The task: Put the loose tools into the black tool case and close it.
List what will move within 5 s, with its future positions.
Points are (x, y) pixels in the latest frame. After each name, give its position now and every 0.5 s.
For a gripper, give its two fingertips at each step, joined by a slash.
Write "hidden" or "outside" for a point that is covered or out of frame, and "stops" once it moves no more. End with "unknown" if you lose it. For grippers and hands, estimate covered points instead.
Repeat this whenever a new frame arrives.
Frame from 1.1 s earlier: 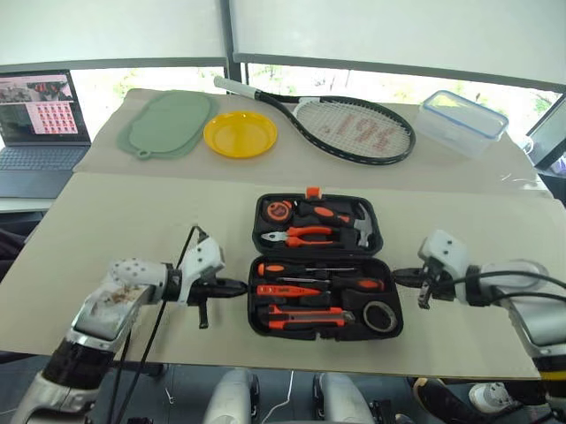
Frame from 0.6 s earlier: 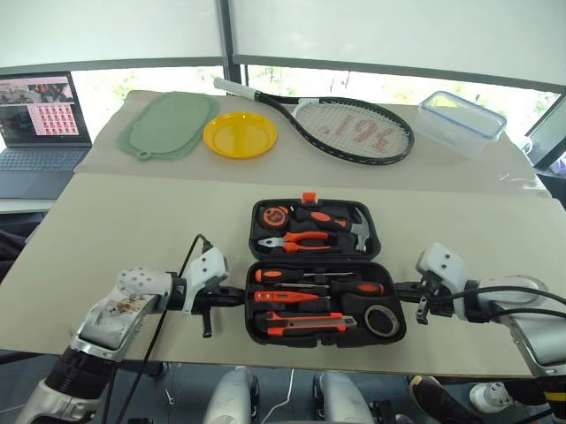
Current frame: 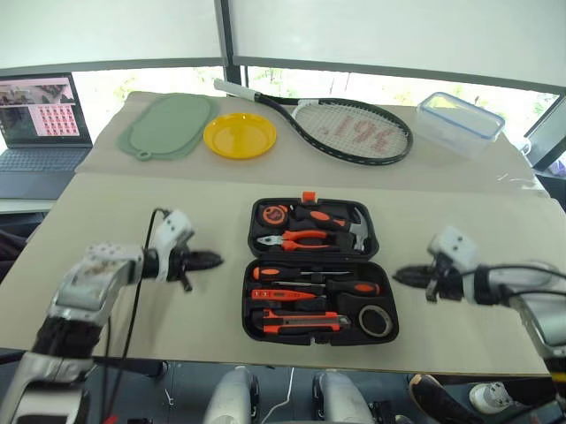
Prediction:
black tool case with orange latch: (317, 272) (317, 272) (317, 271) (318, 260) (314, 254) (301, 272) (298, 286) (304, 282) (311, 274) stops
left gripper: (222, 258)/(222, 261) (256, 233)/(253, 238) (256, 236)/(253, 240) (254, 228)/(251, 231) (240, 218)/(245, 226) (204, 221)/(226, 239) (187, 227)/(210, 247) (225, 240)/(228, 249) (246, 262)/(245, 265) (265, 262)/(264, 265) (284, 262)/(283, 266)
right gripper: (394, 275)/(394, 278) (375, 238)/(378, 244) (365, 238)/(369, 241) (371, 229)/(374, 233) (383, 230)/(380, 239) (394, 254)/(381, 273) (399, 301)/(384, 325) (363, 332)/(363, 336) (353, 300)/(353, 303) (350, 302)/(350, 305) (346, 304)/(346, 307)

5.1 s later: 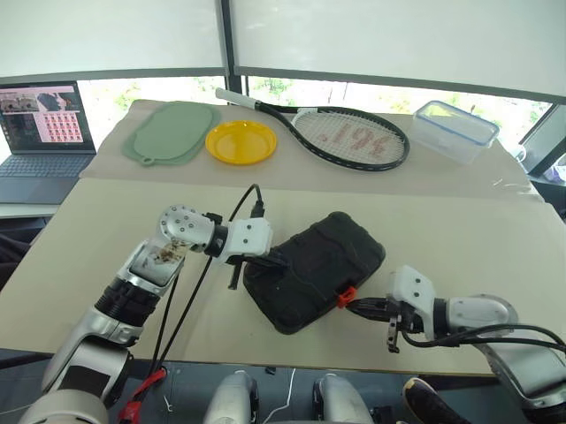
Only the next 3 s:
right gripper: (346, 305)/(346, 307) (350, 297)/(350, 300) (351, 288)/(351, 292) (348, 295)/(348, 298) (352, 297)/(352, 301) (347, 298)/(347, 302) (342, 299)/(342, 303)

